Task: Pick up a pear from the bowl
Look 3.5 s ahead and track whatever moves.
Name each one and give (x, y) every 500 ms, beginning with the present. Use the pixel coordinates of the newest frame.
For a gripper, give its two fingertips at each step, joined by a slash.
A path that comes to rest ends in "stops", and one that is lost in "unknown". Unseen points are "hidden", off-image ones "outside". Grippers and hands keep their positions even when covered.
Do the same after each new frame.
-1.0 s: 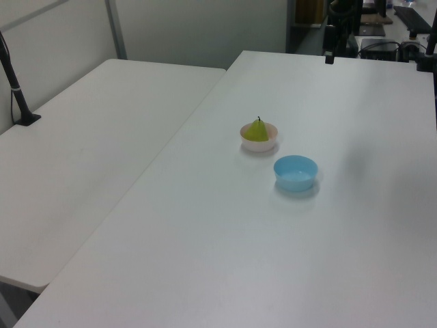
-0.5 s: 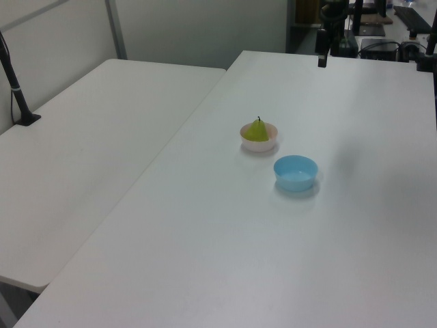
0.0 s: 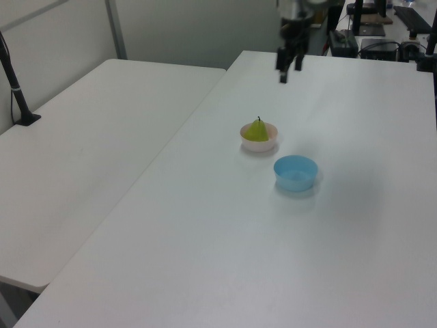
green pear: (257, 133) (257, 133) (256, 133) (252, 126) (281, 116) (316, 119) (319, 131) (321, 133)
gripper: (299, 72)/(285, 83) (268, 109)/(254, 123) (266, 127)/(255, 140) (262, 129)/(255, 139) (282, 99)/(277, 109) (323, 115)/(322, 126) (326, 126)/(326, 138) (320, 83)/(316, 98)

